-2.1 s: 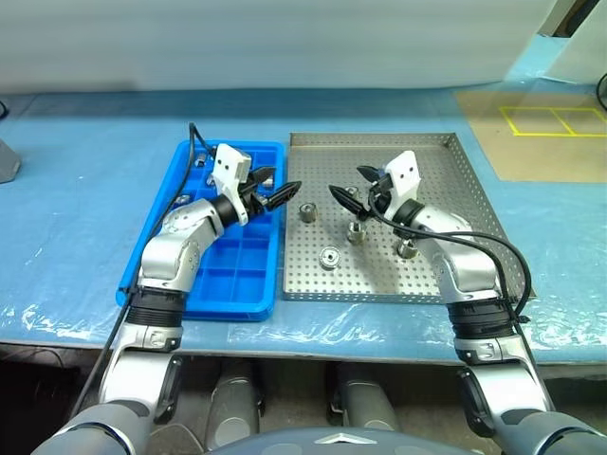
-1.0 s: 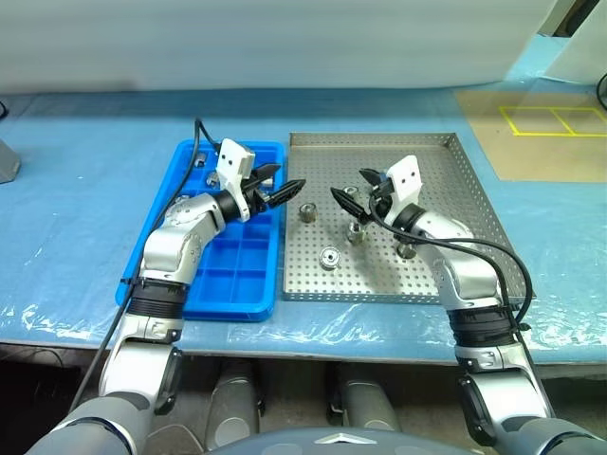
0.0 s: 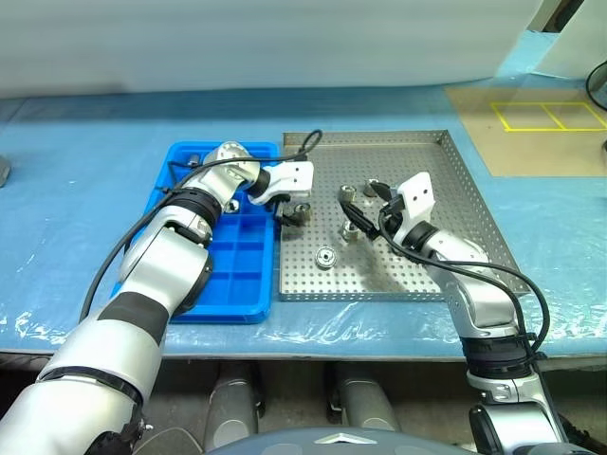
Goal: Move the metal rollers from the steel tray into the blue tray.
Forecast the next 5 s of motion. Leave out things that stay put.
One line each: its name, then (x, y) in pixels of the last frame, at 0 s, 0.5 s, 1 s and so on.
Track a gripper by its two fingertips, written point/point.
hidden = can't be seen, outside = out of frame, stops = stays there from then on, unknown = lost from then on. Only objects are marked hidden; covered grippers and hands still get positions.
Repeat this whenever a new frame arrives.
metal roller: (303, 212) (299, 213) (296, 214) (297, 214) (312, 190) (256, 191) (199, 241) (189, 230) (198, 234) hidden (155, 258)
metal roller: (325, 257) (323, 257) (322, 257) (322, 258) (321, 258) (334, 259) (355, 263) (354, 264) (352, 263) (330, 259) (321, 256)
metal roller: (346, 193) (342, 193) (340, 194) (340, 194) (339, 193) hidden hidden hidden (380, 200) (353, 196) (341, 195)
metal roller: (372, 188) (369, 187) (367, 187) (366, 187) (366, 186) hidden (413, 197) (412, 198) (409, 198) (380, 191) (367, 188)
left gripper: (296, 203)/(302, 224) (296, 206)/(294, 229) (296, 207)/(294, 227) (299, 208)/(300, 224) (314, 178)/(316, 199) (254, 183)/(261, 203) (193, 234)/(208, 249) (186, 220)/(203, 236) (227, 204)/(242, 234) (307, 203)/(305, 238) (327, 232)/(317, 269)
right gripper: (340, 201)/(370, 183) (340, 210)/(371, 195) (340, 211)/(372, 195) (340, 210)/(373, 195) (330, 207)/(359, 188) (287, 218)/(303, 188) (254, 234)/(261, 199) (256, 237)/(262, 201) (282, 235)/(293, 200) (342, 244)/(362, 214) (352, 247)/(377, 221)

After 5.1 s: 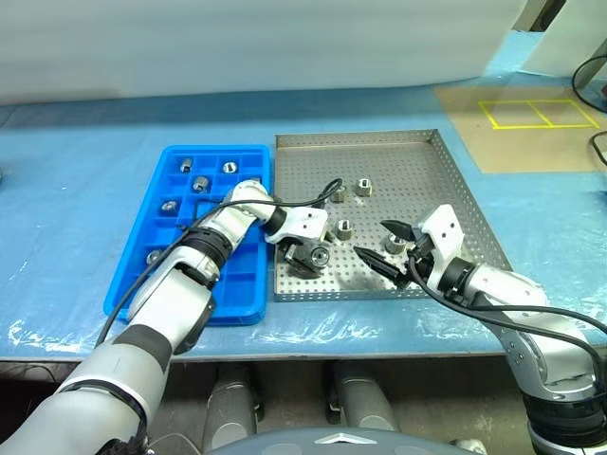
metal roller: (155, 258) (156, 258) (157, 259) hidden hidden hidden hidden hidden hidden (148, 263) (140, 269)
metal roller: (320, 256) (320, 256) (321, 255) (290, 241) (252, 226) (222, 213) (223, 214) (222, 221) (205, 226) (182, 234) (174, 238)
metal roller: (344, 229) (344, 229) (344, 229) hidden hidden hidden hidden hidden (358, 234) (339, 228) (332, 226)
metal roller: (339, 194) (337, 194) (337, 194) (347, 196) (362, 198) (373, 200) (372, 200) (373, 200) hidden hidden hidden
metal roller: (364, 188) (363, 188) (362, 188) (374, 190) (390, 194) (402, 196) (401, 196) (401, 196) hidden (356, 185) (348, 184)
metal roller: (395, 243) (394, 242) (394, 242) hidden hidden hidden hidden hidden (411, 249) (390, 239) (382, 237)
left gripper: (331, 238)/(320, 275) (327, 242)/(318, 275) (328, 246)/(324, 273) (295, 233)/(298, 256) (253, 216)/(264, 236) (219, 202)/(237, 219) (216, 198)/(235, 219) (240, 179)/(260, 209) (312, 179)/(323, 211) (349, 210)/(356, 243) (338, 216)/(348, 242)
right gripper: (354, 247)/(380, 223) (351, 248)/(378, 223) (351, 246)/(378, 222) (325, 245)/(346, 217) (294, 241)/(309, 209) (269, 238)/(279, 202) (271, 240)/(281, 205) (291, 231)/(305, 198) (331, 220)/(353, 192) (356, 230)/(385, 207) (359, 235)/(389, 213)

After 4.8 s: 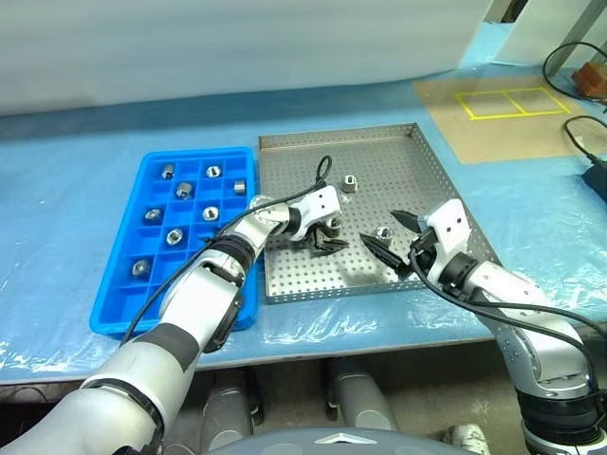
metal roller: (140, 268) (138, 270) hidden hidden hidden hidden (191, 241) hidden hidden hidden hidden
metal roller: (175, 237) (173, 239) hidden hidden (191, 230) (212, 223) (225, 218) hidden hidden hidden hidden
metal roller: (333, 227) (331, 226) (307, 219) (277, 209) (234, 215) (209, 251) (192, 273) (191, 281) (190, 288) stops
metal roller: hidden hidden hidden (322, 192) (342, 196) (364, 199) (375, 201) (365, 199) (355, 197) stops
metal roller: (349, 184) (347, 184) (347, 184) (348, 184) hidden hidden (406, 198) hidden hidden hidden hidden
metal roller: (383, 237) (381, 236) hidden hidden (392, 243) hidden hidden hidden (405, 249) hidden hidden
left gripper: (339, 214)/(349, 245) (338, 218)/(346, 239) (315, 210)/(323, 229) (286, 199)/(295, 217) (244, 204)/(254, 222) (220, 239)/(230, 257) (210, 252)/(223, 270) (249, 222)/(265, 243) (289, 193)/(307, 215) (299, 186)/(317, 209) (295, 186)/(313, 209)
right gripper: (359, 234)/(390, 211) (358, 236)/(388, 214) (339, 231)/(366, 205) (316, 225)/(337, 193) (286, 226)/(303, 192) (269, 241)/(277, 204) (264, 245)/(268, 208) (291, 218)/(307, 191) (319, 191)/(345, 174) (330, 191)/(357, 180) (333, 197)/(358, 188)

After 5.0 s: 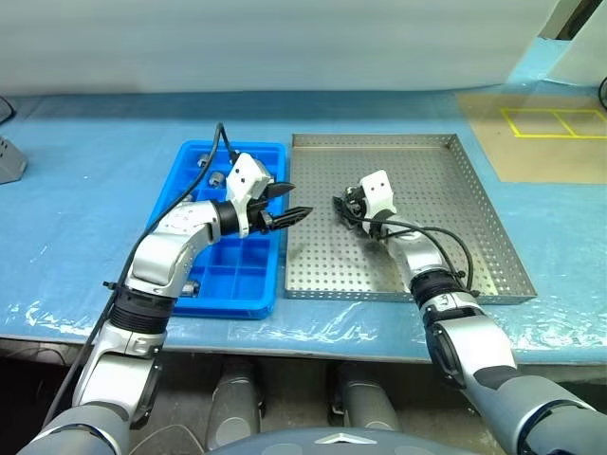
metal roller: hidden hidden (171, 247) (186, 240) (193, 236) (193, 236) hidden hidden hidden hidden hidden
metal roller: hidden hidden (208, 223) (223, 218) (230, 216) (230, 216) hidden hidden hidden hidden hidden
metal roller: (189, 288) (189, 289) (190, 289) (203, 282) (209, 279) (209, 279) (195, 286) hidden (188, 291) stops
metal roller: (352, 196) (349, 192) (302, 192) (255, 211) (246, 234) (245, 245) (230, 252) (216, 255) stops
metal roller: hidden hidden (385, 191) (403, 196) (412, 199) (411, 199) hidden (378, 185) (378, 187) (377, 188) (371, 184)
metal roller: hidden hidden hidden (428, 255) (435, 261) (435, 261) (416, 254) (402, 245) stops
left gripper: (295, 186)/(313, 209) (296, 191)/(314, 212) (240, 190)/(259, 212) (200, 209)/(221, 232) (197, 231)/(217, 255) (207, 223)/(227, 247) (280, 191)/(295, 216) (308, 197)/(322, 222) (304, 202)/(318, 228) (300, 204)/(315, 229) (292, 200)/(307, 225)
right gripper: (333, 197)/(358, 188) (333, 191)/(356, 184) (285, 199)/(295, 183) (238, 223)/(244, 201) (228, 246)/(234, 225) (235, 240)/(247, 207) (313, 171)/(339, 147) (348, 173)/(377, 161) (359, 180)/(383, 170) (360, 185)/(381, 175) (358, 182)/(375, 173)

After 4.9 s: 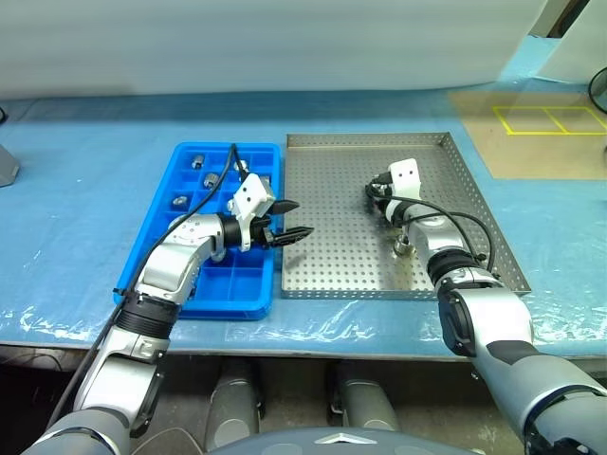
metal roller: hidden hidden (181, 241) (192, 236) (192, 237) hidden (153, 260) (153, 261) hidden hidden hidden
metal roller: (187, 291) (181, 294) (199, 282) (209, 279) (208, 279) (196, 283) hidden hidden hidden hidden (206, 281)
metal roller: (217, 253) (215, 255) (234, 248) (244, 246) (243, 246) (231, 248) hidden hidden (211, 256) (224, 252) (238, 247)
metal roller: (377, 189) (345, 163) (282, 191) (276, 210) (283, 224) (267, 224) hidden hidden hidden hidden (277, 224)
metal roller: (403, 245) (401, 245) hidden hidden hidden (416, 252) (395, 242) (395, 241) (390, 238) (349, 237) (308, 236)
left gripper: (300, 204)/(314, 229) (263, 184)/(279, 209) (205, 208)/(222, 234) (203, 222)/(224, 247) (213, 215)/(232, 242) (286, 197)/(299, 223) (333, 214)/(340, 243) (324, 212)/(331, 239) (304, 212)/(313, 239) (269, 218)/(282, 242) (233, 223)/(251, 246)
right gripper: (365, 187)/(381, 177) (329, 164)/(351, 155) (267, 202)/(273, 183) (262, 221)/(270, 199) (270, 228)/(279, 202) (331, 221)/(348, 197) (382, 243)/(406, 226) (384, 240)/(409, 227) (370, 239)/(391, 227) (330, 242)/(345, 227) (290, 246)/(298, 227)

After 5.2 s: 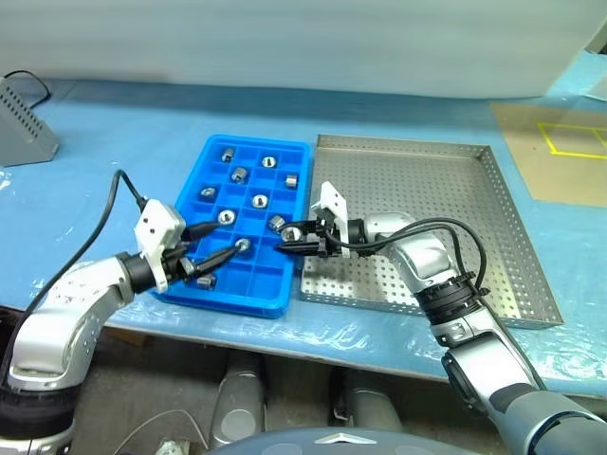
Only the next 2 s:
metal roller: (227, 218) (234, 215) (239, 214) hidden hidden
metal roller: (206, 281) (213, 277) (217, 275) (207, 280) (189, 290)
metal roller: (243, 246) (249, 244) (253, 242) (243, 245) (224, 251)
metal roller: (277, 224) (284, 222) (288, 221) (278, 224) (258, 227)
metal roller: (292, 235) (284, 258) (278, 275) (267, 284) (254, 287)
left gripper: (219, 225)/(239, 247) (224, 229)/(245, 252) (227, 225)/(249, 248) (250, 204)/(270, 226) (278, 186)/(296, 205)
right gripper: (274, 247)/(280, 227) (269, 263)/(274, 240) (265, 271)/(271, 243) (294, 240)/(309, 218) (338, 210)/(363, 197)

